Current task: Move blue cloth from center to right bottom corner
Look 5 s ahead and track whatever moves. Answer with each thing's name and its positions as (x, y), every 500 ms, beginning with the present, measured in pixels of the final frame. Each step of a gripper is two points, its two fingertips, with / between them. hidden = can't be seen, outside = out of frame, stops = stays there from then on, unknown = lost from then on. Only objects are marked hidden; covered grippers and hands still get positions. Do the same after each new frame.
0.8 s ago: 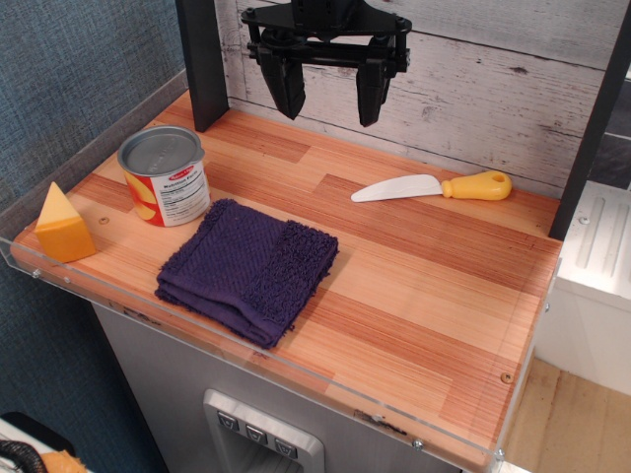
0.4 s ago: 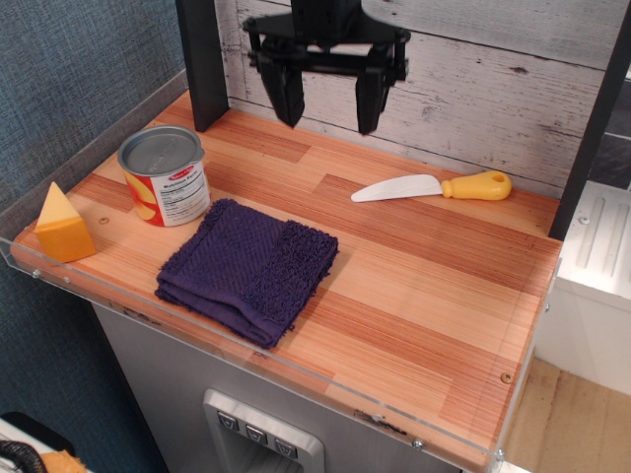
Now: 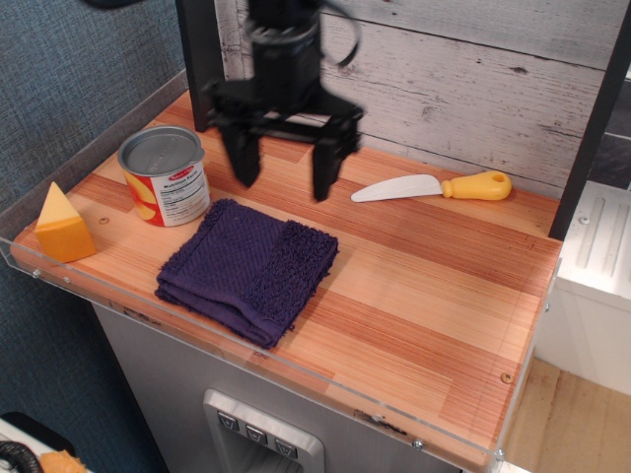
dark blue folded cloth: (247, 271) (247, 271) (247, 271) (275, 278) (313, 293) (382, 308) (436, 319) (438, 320) (434, 326) stops
black robot gripper: (247, 186)/(320, 200) (227, 221)/(261, 228) (216, 260)/(226, 263) (246, 276)/(255, 279) (285, 293)/(295, 296) (354, 307)/(365, 310) (407, 316)/(418, 319) (408, 315)/(427, 320) (391, 305)/(455, 317) (361, 257)/(441, 272) (323, 185)/(400, 199)

